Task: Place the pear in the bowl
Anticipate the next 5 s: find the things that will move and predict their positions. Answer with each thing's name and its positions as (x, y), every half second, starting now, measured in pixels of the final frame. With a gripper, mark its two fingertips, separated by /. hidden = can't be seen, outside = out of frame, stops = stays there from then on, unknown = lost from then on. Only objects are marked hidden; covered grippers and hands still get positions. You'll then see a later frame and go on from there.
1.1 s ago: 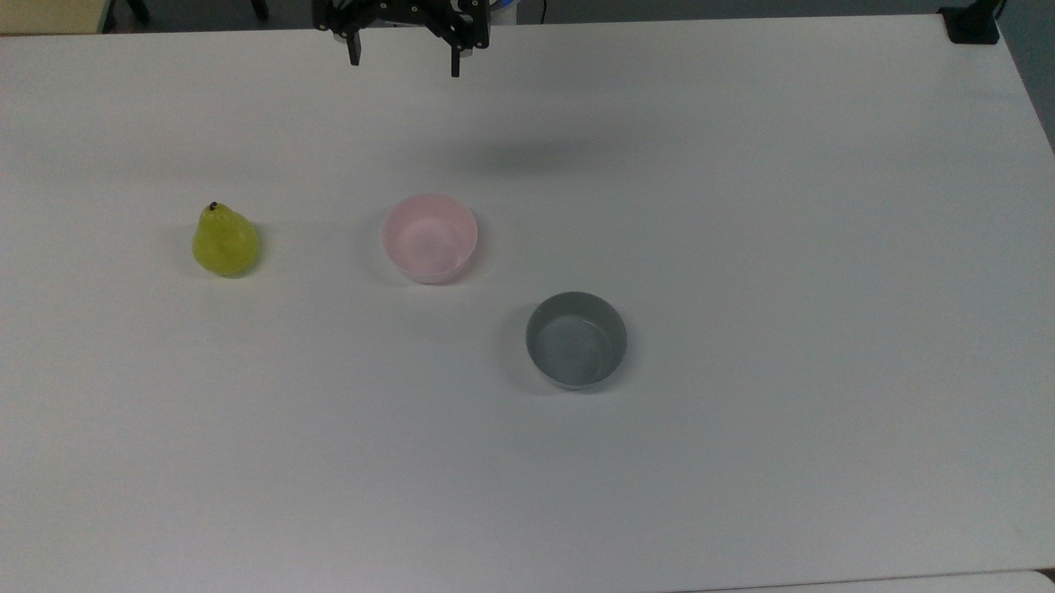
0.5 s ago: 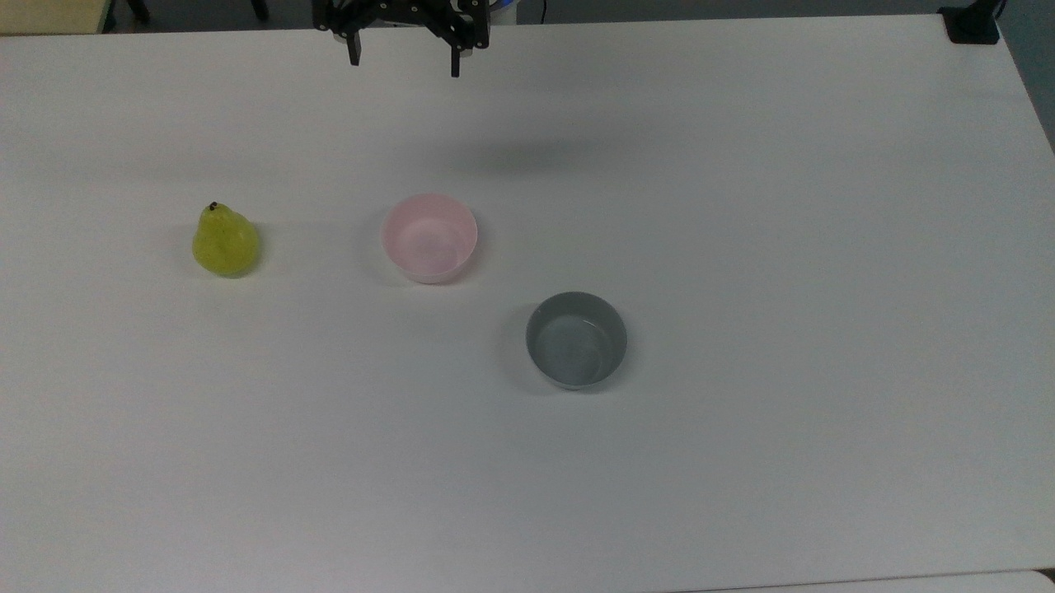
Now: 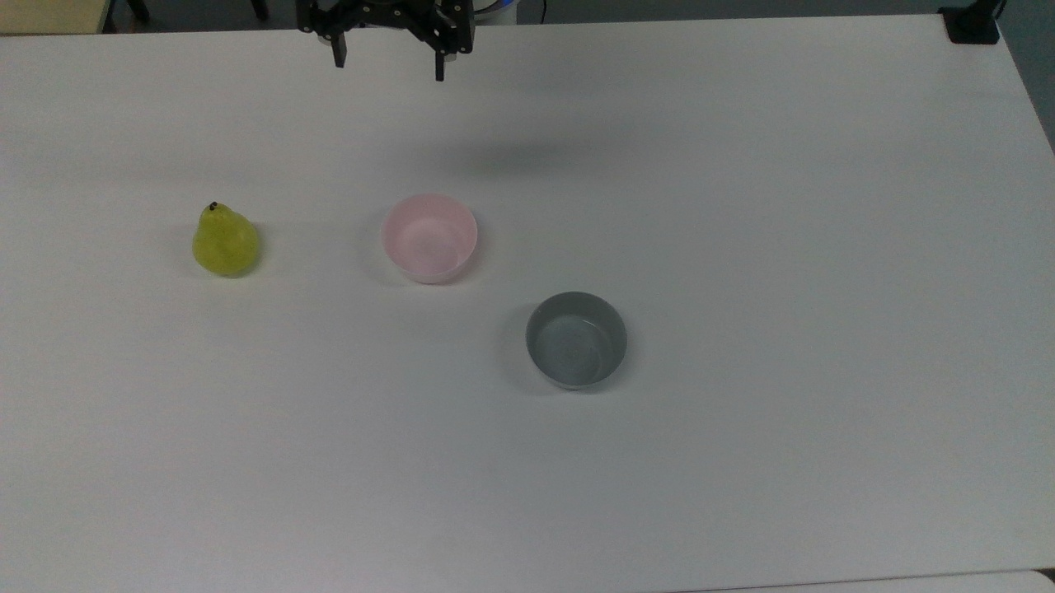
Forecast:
green pear: (226, 242) (226, 242) (226, 242) (226, 242) (226, 242) (226, 242) (226, 242) (222, 235) (206, 207) (195, 152) (252, 142)
black two-finger gripper: (340, 66)/(440, 81) (230, 87)/(331, 102) (168, 116)/(269, 121) (173, 154)/(267, 154) (175, 198)/(264, 195) (184, 235)/(269, 231) (191, 248)/(268, 244) (188, 243)/(257, 240) (169, 216)/(243, 215) (156, 161)/(237, 160) (212, 151)/(295, 148)

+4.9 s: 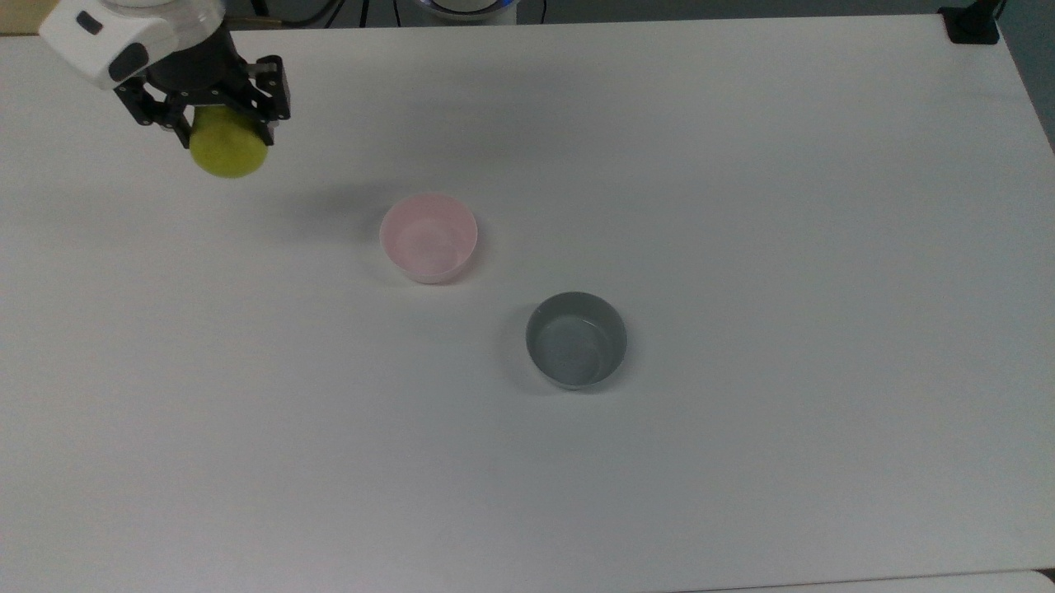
green pear: (227, 138) (337, 153) (410, 149) (427, 180) (429, 214) (430, 226) (430, 231) stops
black two-finger gripper: (186, 148)/(270, 145) (299, 161)/(378, 158) (374, 158)/(447, 154) (392, 190)/(462, 185) (396, 224)/(460, 219) (397, 234)/(461, 229) (397, 241)/(463, 235) (393, 241)/(466, 235) (382, 221)/(465, 215) (367, 156)/(461, 159) (353, 68)/(456, 76)

